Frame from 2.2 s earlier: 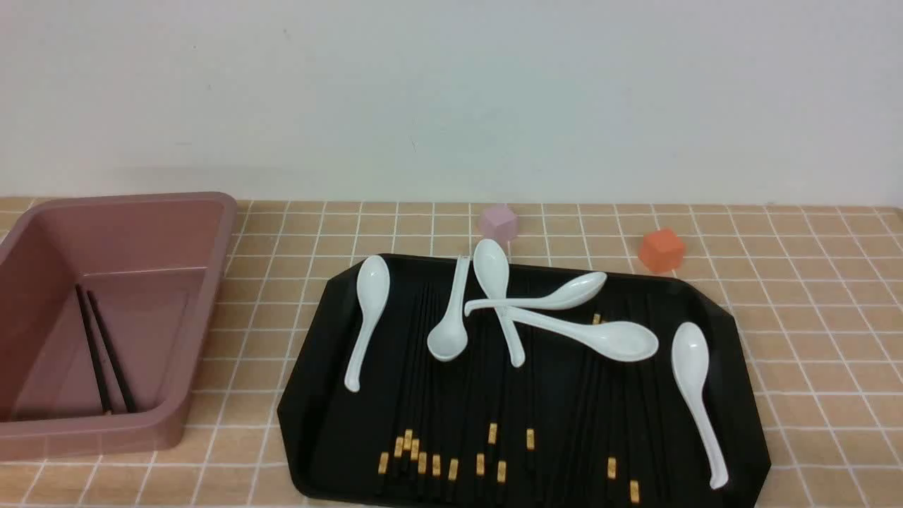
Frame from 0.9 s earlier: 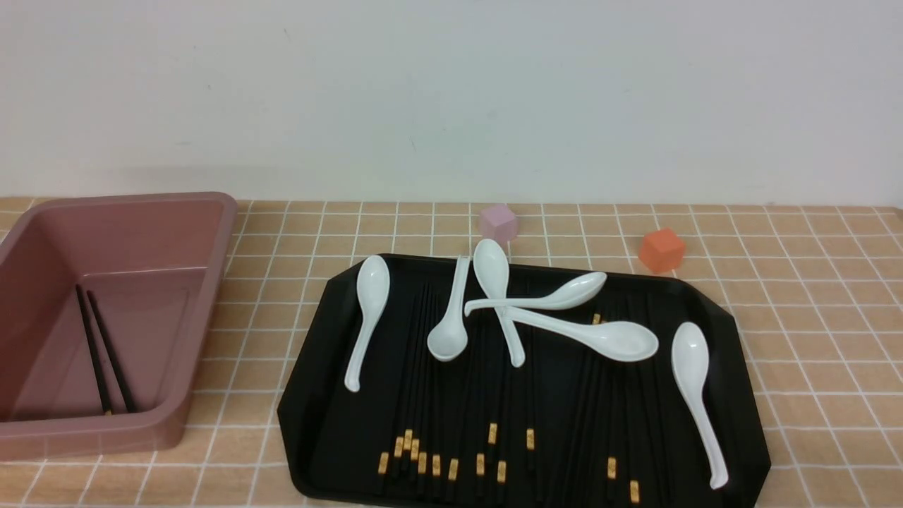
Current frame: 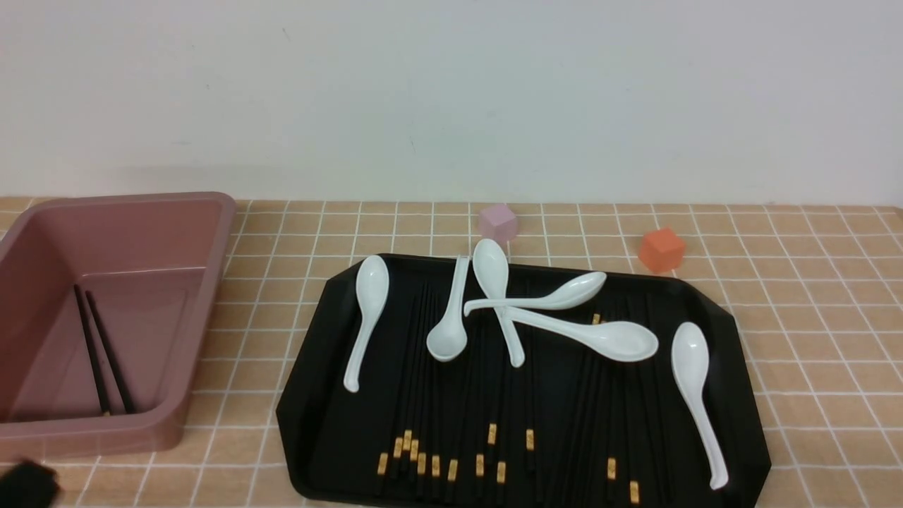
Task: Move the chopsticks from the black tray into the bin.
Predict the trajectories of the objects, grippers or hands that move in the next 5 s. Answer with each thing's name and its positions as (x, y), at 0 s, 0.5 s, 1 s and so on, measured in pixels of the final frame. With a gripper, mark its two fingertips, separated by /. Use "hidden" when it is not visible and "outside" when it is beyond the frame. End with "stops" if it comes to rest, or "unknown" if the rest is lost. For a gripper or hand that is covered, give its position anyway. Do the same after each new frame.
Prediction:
robot's left gripper: (51, 495)/(46, 482) (157, 405)/(157, 405) (385, 448)/(385, 448) (387, 419)/(405, 415) (373, 417)/(400, 410) (379, 413)/(406, 406) (382, 412)/(408, 404) (384, 410)/(410, 400) (384, 414)/(409, 403) (378, 418)/(404, 408) (393, 418)/(418, 406)

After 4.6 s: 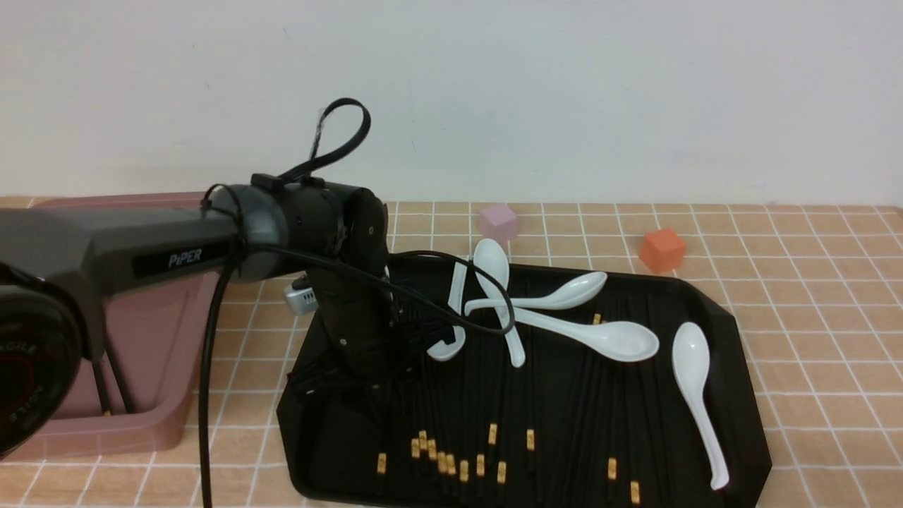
black chopstick with gold band: (416, 377) (416, 377) (416, 377) (415, 377) (413, 377) (413, 377) (413, 377) (413, 377) (413, 382) (428, 393) (440, 402)
robot's left gripper: (383, 419)/(408, 409) (397, 416)/(422, 403) (397, 410)/(421, 396) (391, 399)/(413, 383) (392, 394)/(412, 377) (379, 307)/(393, 295) (401, 299)/(401, 299) (401, 325)/(401, 325) (405, 341)/(405, 341) (408, 372)/(425, 362) (389, 373)/(413, 361)

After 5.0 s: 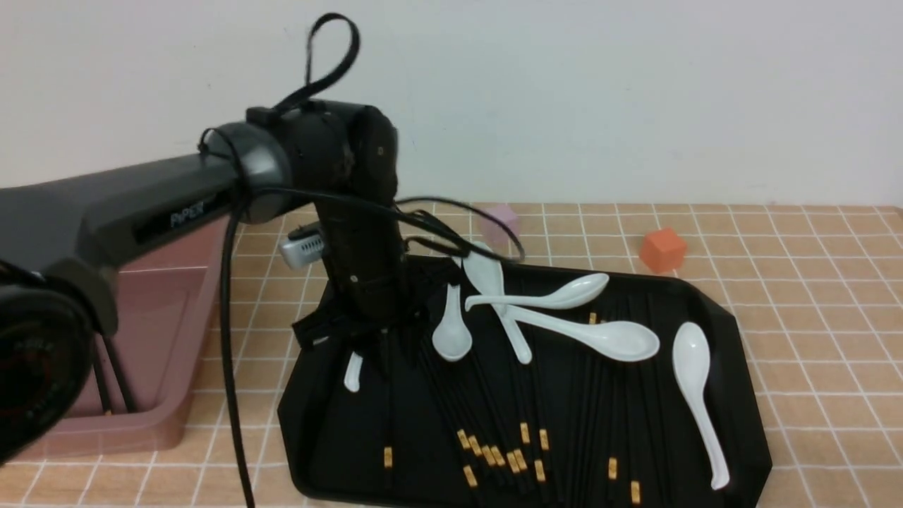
black chopstick with gold band: (440, 402) (440, 402) (440, 402) (440, 402) (437, 402) (434, 402) (433, 402) (431, 402) (427, 400) (424, 397) (420, 394)
white soup spoon: (368, 316) (368, 316) (368, 316) (368, 316) (368, 316) (368, 316) (368, 316) (367, 317) (364, 318) (357, 323) (353, 330)
robot's left gripper: (389, 373)/(413, 361) (431, 435)/(455, 422) (455, 463)/(476, 447) (464, 485)/(484, 468) (453, 477)/(474, 460) (447, 468)/(468, 452) (445, 460)/(466, 444) (446, 452)/(466, 435) (439, 448)/(460, 432) (431, 452)/(455, 435) (436, 445)/(449, 439)

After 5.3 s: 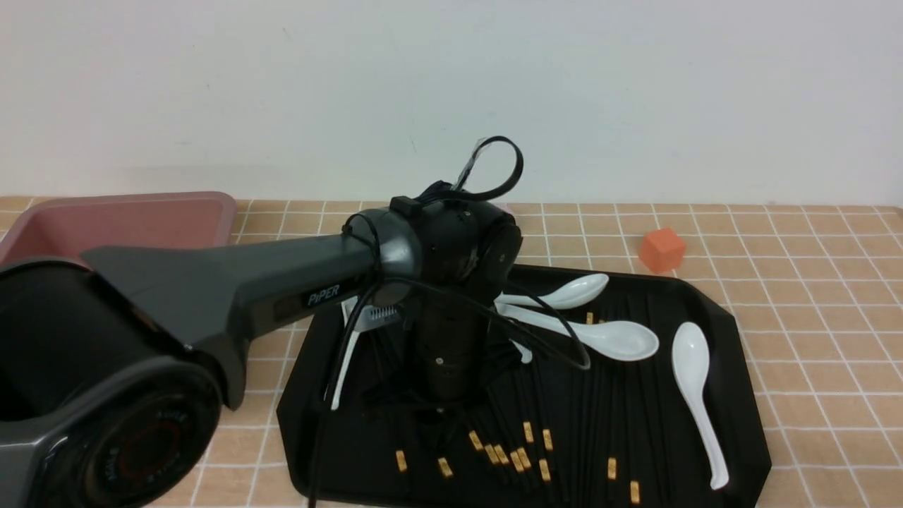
black chopstick with gold band: (418, 394) (420, 358) (385, 290) (130, 190) (40, 299) (70, 305) (94, 303) stops
black chopstick with gold band: hidden hidden (418, 268) hidden hidden hidden (82, 347) stops
robot's left gripper: (432, 441)/(444, 435) (426, 406)/(440, 401) (413, 326)/(429, 321) (135, 201)/(153, 194) (22, 351)/(41, 344) (48, 362)/(72, 354) (1, 324)/(35, 312) outside (7, 324)/(7, 324) (77, 316)/(77, 316) (158, 308)/(158, 308)

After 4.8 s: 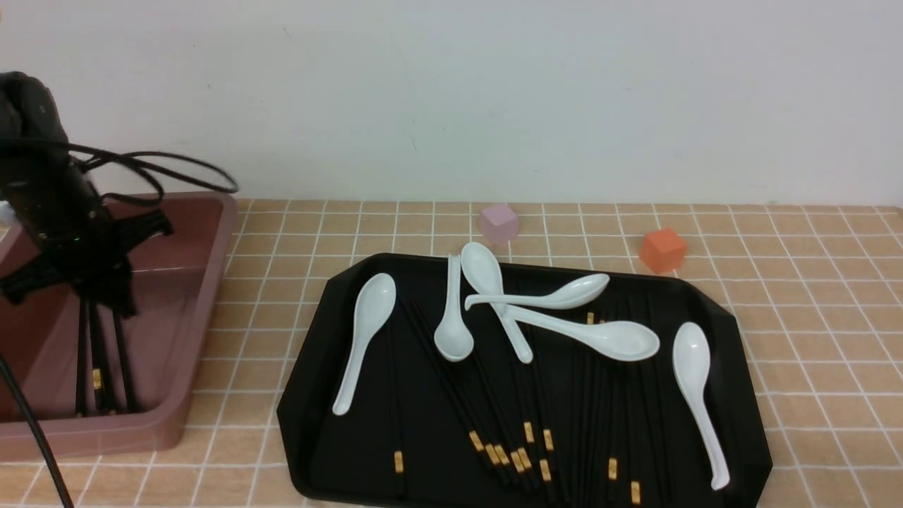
black chopstick with gold band: (93, 303) (93, 303) (123, 309) (115, 342) (111, 356) stops
robot's left gripper: (126, 312)/(126, 312) (46, 260)/(46, 260) (109, 306)/(109, 306) (90, 183)/(90, 183) (10, 175)/(10, 175) (40, 385)/(40, 385) (33, 404)/(33, 404) outside outside outside outside

